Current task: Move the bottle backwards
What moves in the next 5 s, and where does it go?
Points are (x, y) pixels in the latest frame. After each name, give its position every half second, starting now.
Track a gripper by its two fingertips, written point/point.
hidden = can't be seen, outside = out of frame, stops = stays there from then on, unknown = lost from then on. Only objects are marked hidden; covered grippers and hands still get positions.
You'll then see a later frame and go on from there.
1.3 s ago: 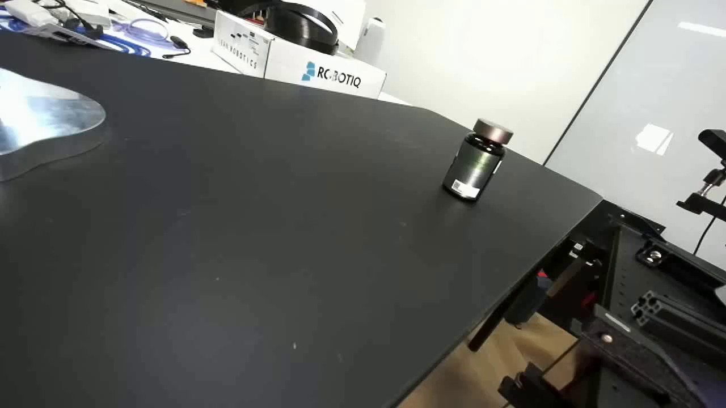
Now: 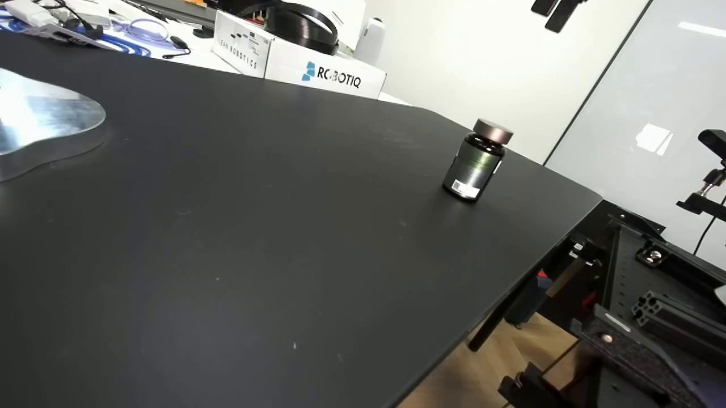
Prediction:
dark green pill bottle: (476, 161) (476, 161) (476, 161) (475, 160) (465, 141) (477, 94) (477, 100) (447, 83) (412, 64) (369, 61) (356, 82)
gripper: (551, 29)/(540, 13) (521, 84)/(510, 77) (508, 123)/(496, 123) (497, 138)/(488, 139) (489, 124)/(480, 123) (505, 71)/(497, 65) (503, 80)/(495, 75) (488, 73)/(478, 68) (433, 46)/(418, 42) (386, 47)/(369, 40) (374, 68)/(356, 61)

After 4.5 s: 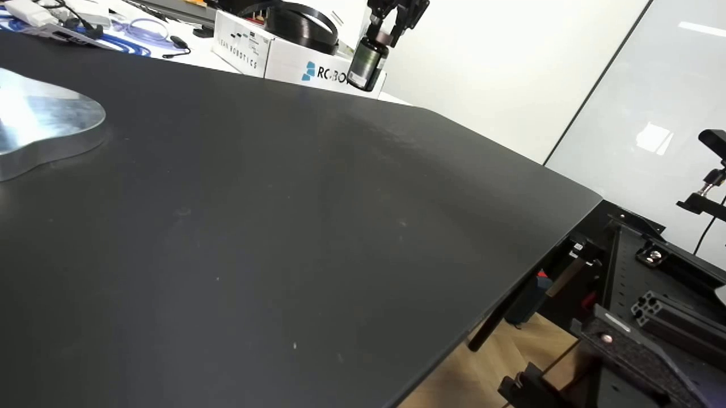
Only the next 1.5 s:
dark green pill bottle: (370, 60) (356, 81) (355, 90) (355, 90)
gripper: (388, 45)/(371, 39) (374, 67)/(357, 60) (373, 73)/(354, 66) (375, 33)/(346, 19)

